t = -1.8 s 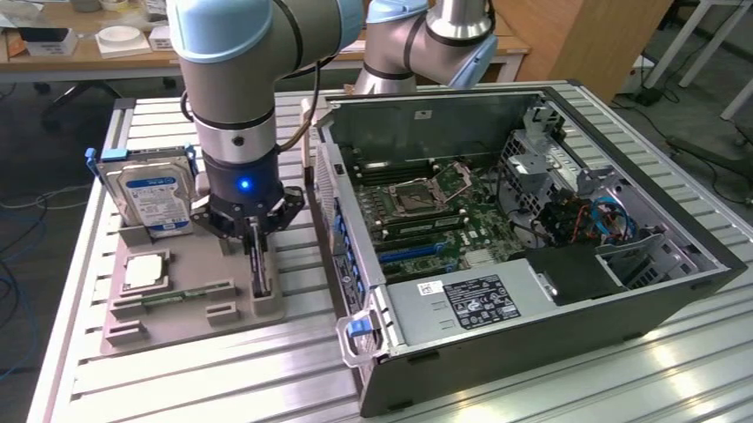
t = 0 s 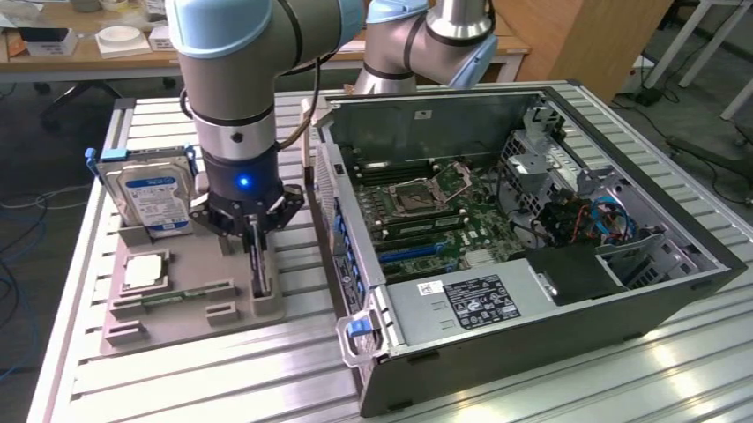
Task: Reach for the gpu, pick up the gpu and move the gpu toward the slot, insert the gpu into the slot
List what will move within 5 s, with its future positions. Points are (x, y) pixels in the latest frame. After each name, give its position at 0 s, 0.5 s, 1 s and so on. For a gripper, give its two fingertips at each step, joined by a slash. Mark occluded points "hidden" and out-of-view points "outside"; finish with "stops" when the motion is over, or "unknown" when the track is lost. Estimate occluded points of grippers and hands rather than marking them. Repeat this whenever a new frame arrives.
graphics card: (256, 246) (256, 241) (255, 237) (254, 233) (253, 228) (252, 225) (251, 221) (250, 216) (249, 211) (247, 206) (246, 201)
gripper: (261, 247)/(248, 248) (260, 241)/(247, 243) (259, 237)/(246, 238) (259, 233)/(246, 235) (258, 230)/(245, 232) (258, 227)/(244, 229) (256, 223)/(243, 224) (256, 218)/(242, 219) (255, 214)/(241, 215) (254, 209)/(240, 211) (253, 204)/(239, 205)

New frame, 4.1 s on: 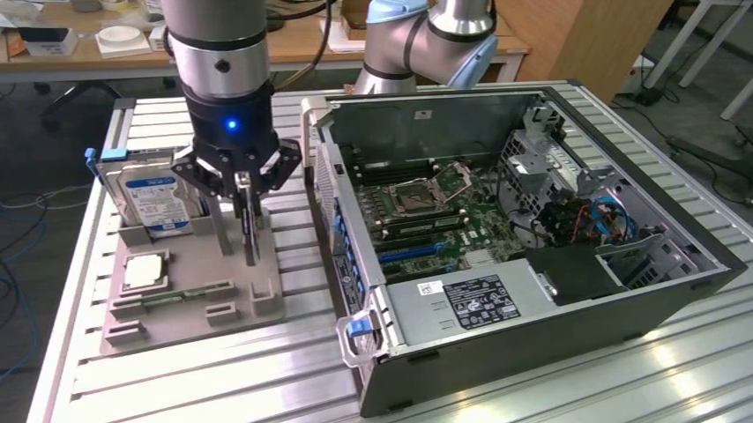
graphics card: (248, 210) (247, 205) (246, 200) (245, 195) (244, 190) (243, 183) (242, 176) (241, 172) (241, 168) (240, 164) (239, 160)
gripper: (255, 213)/(241, 215) (254, 208)/(240, 210) (253, 203)/(239, 205) (253, 199)/(238, 201) (252, 194)/(237, 196) (251, 189)/(236, 190) (250, 181)/(234, 183) (249, 178)/(234, 180) (249, 174)/(233, 176) (248, 170)/(232, 172) (247, 167)/(232, 168)

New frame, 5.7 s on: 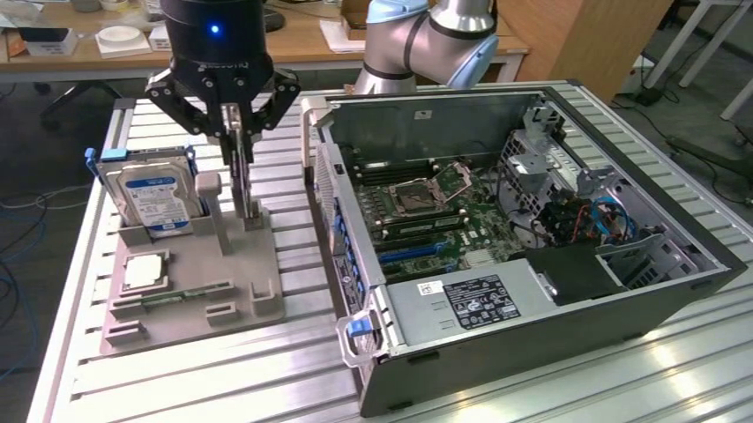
graphics card: (238, 154) (237, 150) (236, 146) (235, 141) (234, 136) (234, 131) (233, 126) (232, 120) (231, 115) (237, 113) (244, 111)
gripper: (247, 162)/(231, 163) (246, 159)/(230, 161) (246, 155)/(229, 157) (245, 151)/(228, 153) (244, 146)/(227, 147) (243, 141)/(226, 142) (243, 137)/(226, 138) (242, 133)/(225, 133) (241, 128)/(224, 128) (240, 122)/(223, 123) (248, 121)/(230, 121)

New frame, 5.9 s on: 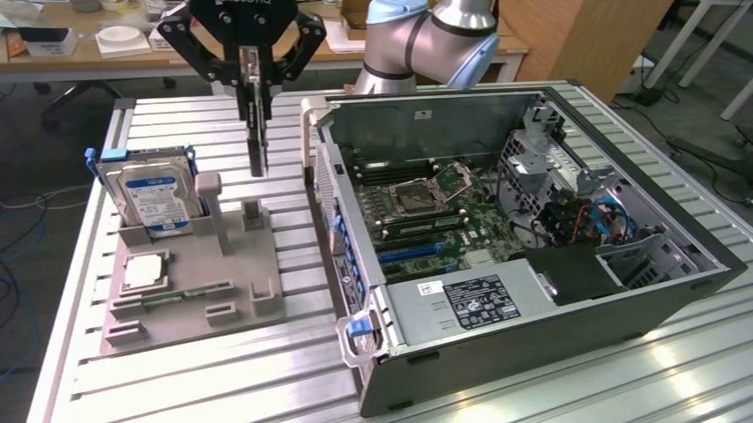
graphics card: (255, 107) (266, 106) (272, 105) (278, 105) (284, 105) (290, 105) (296, 105) (302, 105) (309, 104) (321, 103) (330, 103)
gripper: (265, 119)/(248, 120) (273, 119)/(256, 119) (279, 118)/(262, 119) (284, 118)/(267, 118) (289, 117)/(273, 118) (295, 117)/(279, 117) (301, 117)/(285, 117) (307, 116)/(291, 117) (313, 116)/(297, 116) (318, 115)/(302, 116) (333, 114)/(317, 115)

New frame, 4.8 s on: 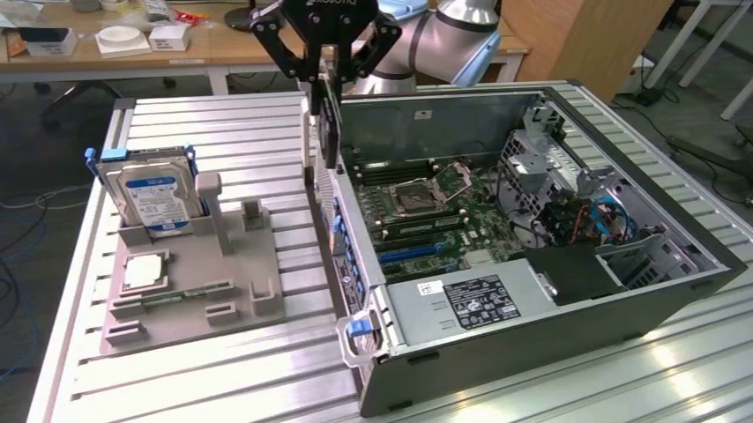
graphics card: (328, 103) (333, 103) (338, 103) (344, 102) (349, 102) (355, 101) (361, 101) (367, 101) (372, 100) (377, 100) (383, 100)
gripper: (329, 115)/(313, 115) (336, 114)/(320, 114) (340, 114)/(324, 114) (344, 113)/(329, 114) (350, 113)/(335, 113) (356, 112)/(341, 113) (361, 112)/(346, 113) (367, 112)/(352, 112) (372, 111)/(357, 112) (377, 111)/(362, 111) (382, 110)/(368, 111)

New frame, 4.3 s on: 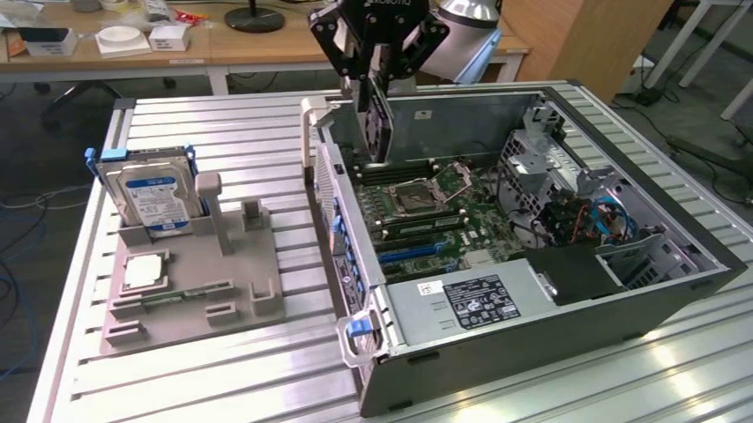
graphics card: (375, 100) (381, 100) (386, 100) (391, 100) (397, 100) (402, 100) (407, 99) (412, 99) (418, 99) (422, 99) (427, 99)
gripper: (375, 111)/(360, 112) (380, 111)/(365, 111) (385, 110)/(371, 111) (390, 110)/(376, 110) (395, 109)/(381, 110) (399, 109)/(385, 110) (404, 109)/(390, 109) (408, 108)/(395, 109) (413, 108)/(399, 109) (417, 108)/(404, 108) (422, 108)/(408, 108)

